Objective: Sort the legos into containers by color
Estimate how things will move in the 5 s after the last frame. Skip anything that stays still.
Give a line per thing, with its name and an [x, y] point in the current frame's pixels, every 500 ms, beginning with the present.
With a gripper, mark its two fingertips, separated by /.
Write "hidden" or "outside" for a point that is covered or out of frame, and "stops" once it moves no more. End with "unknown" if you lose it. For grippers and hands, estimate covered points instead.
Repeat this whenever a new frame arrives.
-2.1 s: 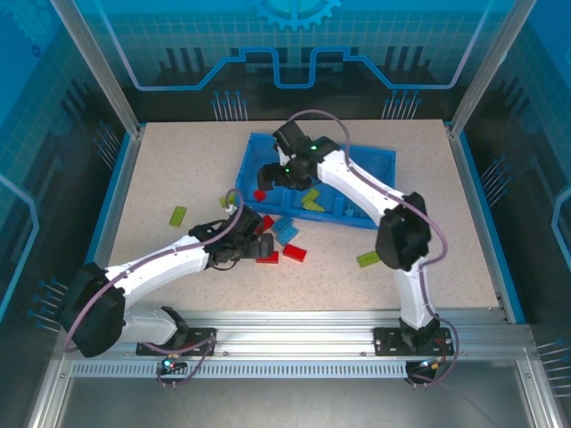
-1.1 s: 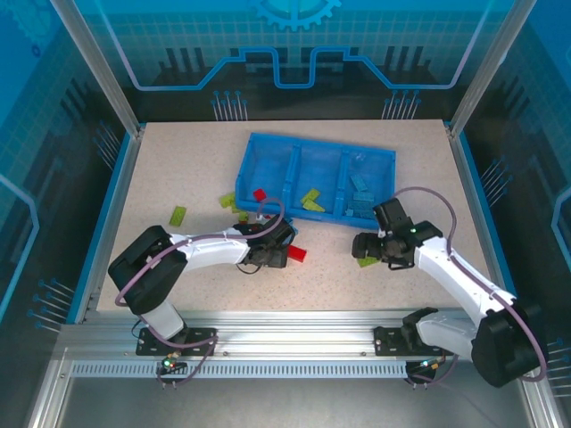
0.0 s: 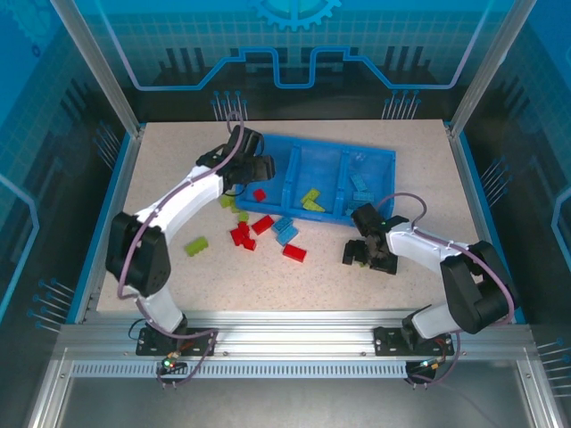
long green brick: [368, 259] [368, 259] [374, 260] hidden hidden hidden [315, 175] stops
robot's left gripper: [248, 171]/[267, 168] [254, 179]/[277, 176] [245, 180]/[275, 175] [231, 192]/[261, 187] [218, 220]/[249, 215] [223, 233]/[253, 226] [247, 249]/[278, 244] [268, 263]/[297, 249] [278, 267]/[299, 249] [281, 266]/[290, 256] [277, 242]/[286, 236]
robot's right gripper: [351, 261]/[381, 268] [355, 256]/[381, 267] [365, 259]/[380, 266] [362, 250]/[371, 253] [329, 203]/[338, 204] [310, 180]/[322, 182] [305, 181]/[327, 184] [324, 178]/[348, 183] [333, 182]/[358, 187] [341, 189]/[366, 196] [337, 193]/[362, 197]

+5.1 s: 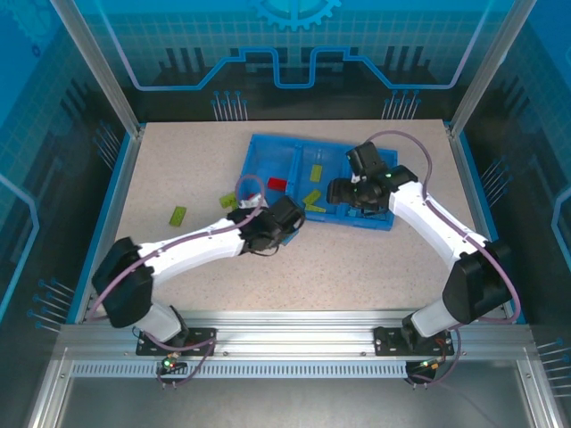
robot's left gripper: [272, 232]/[282, 225] [254, 181]/[265, 177] [256, 180]/[273, 174] [238, 177]/[267, 164] [223, 201]/[251, 188] [220, 209]/[248, 194] [219, 211]/[247, 196] [219, 212]/[246, 197] [219, 213]/[246, 198] [220, 213]/[246, 198] [227, 216]/[255, 204]
robot's right gripper: [334, 196]/[359, 200] [315, 219]/[341, 222] [298, 235]/[323, 237] [275, 241]/[301, 240] [275, 242]/[300, 243] [276, 240]/[300, 242] [289, 242]/[297, 242] [291, 247]/[308, 246] [291, 246]/[307, 246] [299, 251]/[308, 251] [337, 214]/[346, 215]

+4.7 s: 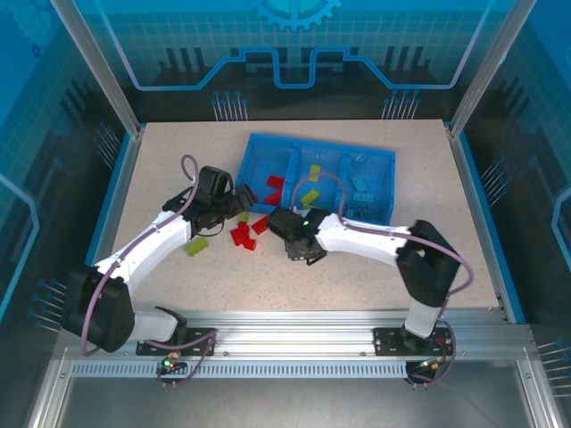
long blue brick: hidden hidden [282, 224] [282, 224] hidden hidden hidden hidden hidden hidden [366, 199]
robot's left gripper: [220, 213]/[247, 198] [234, 224]/[264, 215] [249, 236]/[278, 235] [266, 230]/[293, 236] [270, 228]/[291, 235] [280, 231]/[288, 234] [282, 247]/[291, 249] [316, 234]/[325, 237] [368, 208]/[376, 211] [358, 195]/[379, 198] [362, 175]/[388, 179]
robot's right gripper: [300, 249]/[309, 249] [360, 210]/[369, 212] [359, 204]/[372, 206] [353, 203]/[378, 208] [355, 205]/[381, 210] [356, 206]/[382, 211] [355, 204]/[381, 210] [362, 193]/[388, 202] [392, 222]/[418, 237] [384, 244]/[409, 259] [378, 241]/[402, 255]

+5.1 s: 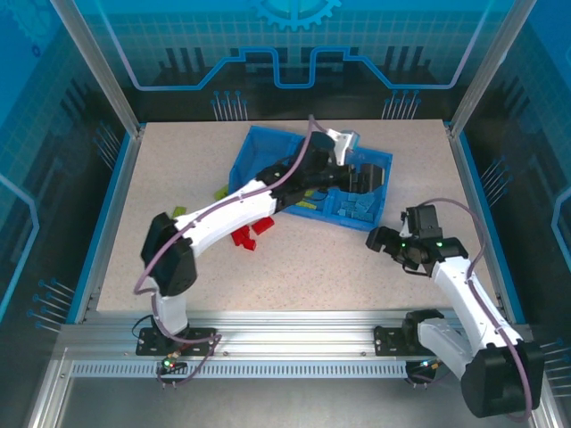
blue three-compartment tray: [311, 177] [311, 177] [312, 177] [318, 173] [325, 172] stops
long red brick: hidden [271, 176] [272, 176] [279, 178] [285, 178] stops
long red brick: hidden [267, 191] [267, 191] hidden [287, 193] stops
long blue brick: [366, 199] hidden hidden hidden [383, 183] [383, 183] [383, 183] [383, 183] [383, 183] hidden hidden
long red brick: [262, 225] [262, 225] [262, 225] [262, 225] [262, 225] [262, 226] [269, 208] [279, 176] hidden hidden [269, 177]
long green brick: [304, 193] [304, 193] [305, 193] [312, 191] [319, 189] stops
robot's left gripper: [354, 171]/[380, 175] [248, 198]/[277, 194] [253, 215]/[278, 222] [262, 212]/[282, 224] [258, 212]/[277, 225] [256, 219]/[274, 231] [263, 225]/[269, 229] [275, 184]/[283, 188] [265, 173]/[292, 178] [240, 191]/[271, 195] [235, 238]/[262, 239]
robot's right gripper: [372, 241]/[396, 253] [317, 233]/[344, 238] [326, 224]/[350, 232] [348, 218]/[371, 228] [365, 211]/[386, 224] [375, 209]/[397, 223] [375, 208]/[397, 223] [374, 211]/[396, 226] [365, 211]/[388, 223] [350, 209]/[374, 216] [349, 210]/[374, 218]

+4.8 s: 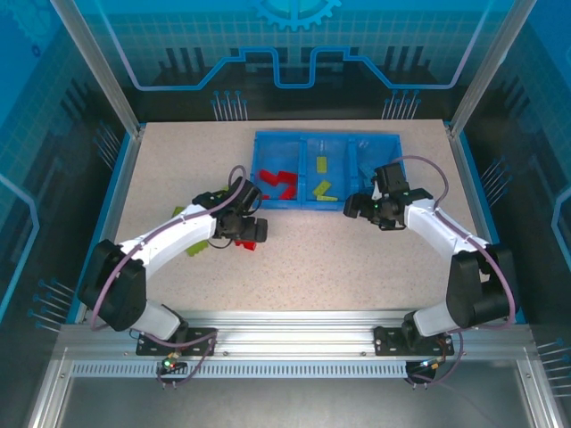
small red brick: [249, 243] hidden hidden hidden hidden hidden hidden [265, 185] stops
long green brick: [178, 216] [178, 216] [178, 216] [178, 216] [178, 216] hidden hidden [178, 216] [179, 216] [181, 216] [201, 200]
robot's left gripper: [229, 232]/[258, 234] [242, 242]/[268, 243] [245, 246]/[268, 247] [254, 245]/[263, 245] [264, 200]/[273, 200] [259, 181]/[287, 178] [187, 183]/[217, 174] [165, 217]/[193, 209] [165, 218]/[191, 213] [177, 218]/[186, 216] [197, 201]/[205, 199]
robot's right gripper: [349, 210]/[374, 218] [350, 211]/[375, 218] [350, 211]/[375, 218] [349, 212]/[374, 219] [339, 216]/[365, 222] [329, 225]/[355, 228] [319, 227]/[345, 227] [318, 223]/[344, 224] [299, 227]/[325, 224] [296, 230]/[322, 226] [321, 221]/[348, 222]

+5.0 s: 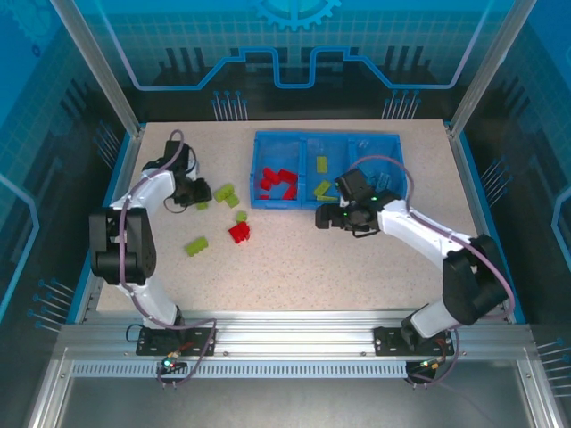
long green brick: [201, 200] [278, 169] [319, 170] [315, 177] stops
small red brick: [236, 235] [236, 235] [236, 235] [236, 235] [236, 235] [235, 233] [233, 232] [227, 231] [218, 230] stops
robot's left gripper: [198, 201]/[206, 199] [276, 166]/[284, 166] [317, 168]/[331, 168] [285, 160]/[314, 159] [203, 203]/[231, 190] [185, 225]/[212, 209] [180, 228]/[207, 211] [180, 230]/[206, 212] [181, 232]/[207, 214] stops
robot's right gripper: [322, 220]/[349, 222] [359, 211]/[384, 222] [359, 218]/[383, 229] [334, 226]/[358, 229] [257, 230]/[276, 220] [244, 235]/[259, 223] [240, 230]/[249, 223] [240, 232]/[251, 223] [247, 240]/[257, 231] [246, 234]/[250, 231] [249, 203]/[254, 200]

